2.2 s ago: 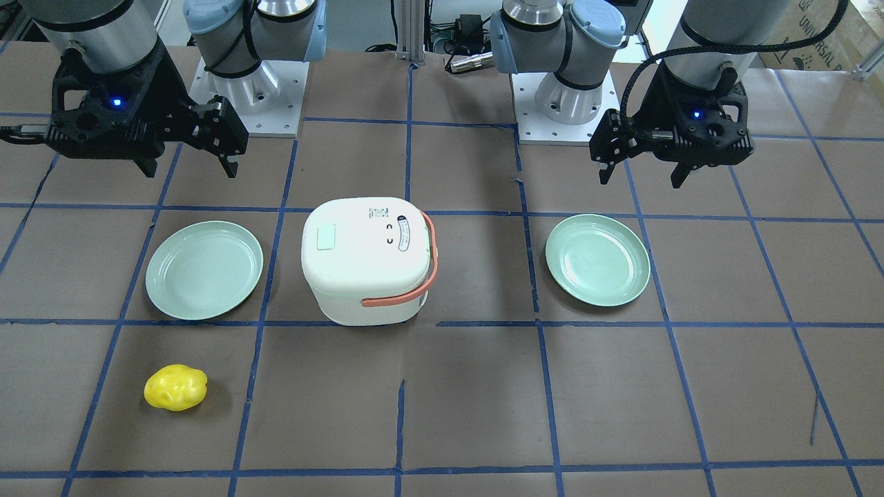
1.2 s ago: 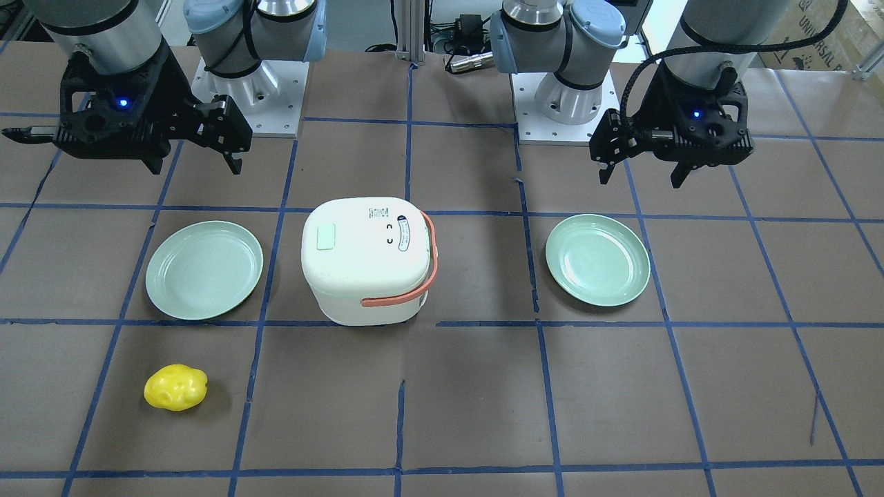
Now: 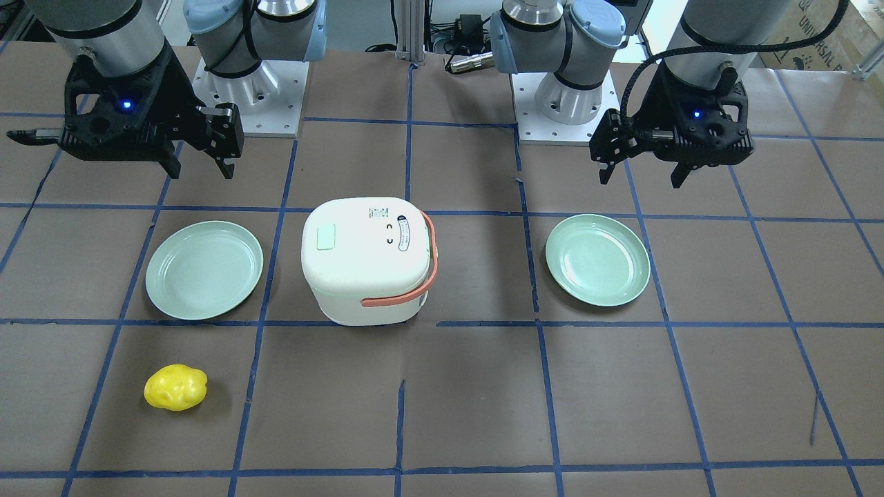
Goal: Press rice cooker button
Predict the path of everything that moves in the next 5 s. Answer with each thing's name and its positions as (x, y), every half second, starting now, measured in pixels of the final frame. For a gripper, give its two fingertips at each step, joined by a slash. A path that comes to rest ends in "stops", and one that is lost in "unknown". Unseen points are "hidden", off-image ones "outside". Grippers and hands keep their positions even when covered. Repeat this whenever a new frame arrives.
robot's right gripper: (233, 172)/(173, 171) (208, 168)/(207, 168) (241, 167)/(240, 167) (291, 185)/(291, 185) (312, 221)/(312, 221) (319, 233)/(318, 233) (320, 235)/(320, 235) (321, 238)/(320, 238) (322, 239)/(321, 239) (322, 239)/(322, 239) (323, 230)/(318, 230)

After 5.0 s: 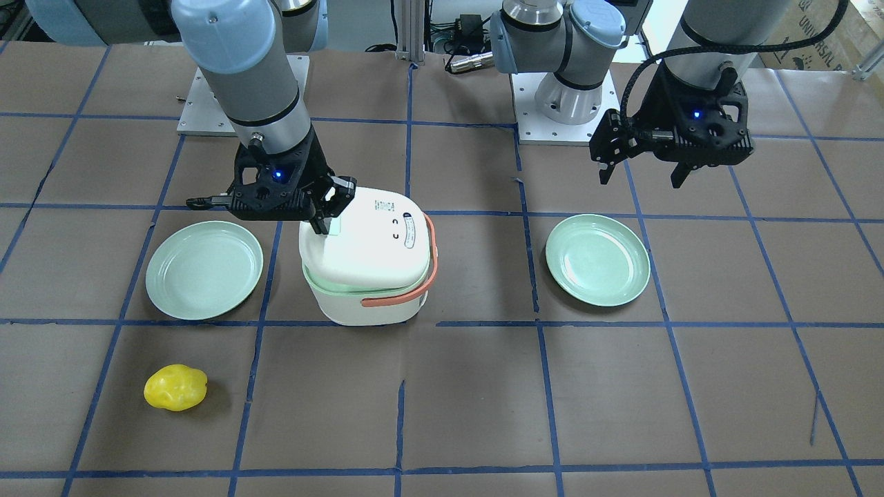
robot's right gripper: (324, 231)/(319, 231) (278, 199)/(265, 199) (226, 160)/(165, 152) (229, 172)/(159, 163) (232, 179)/(163, 169) stops

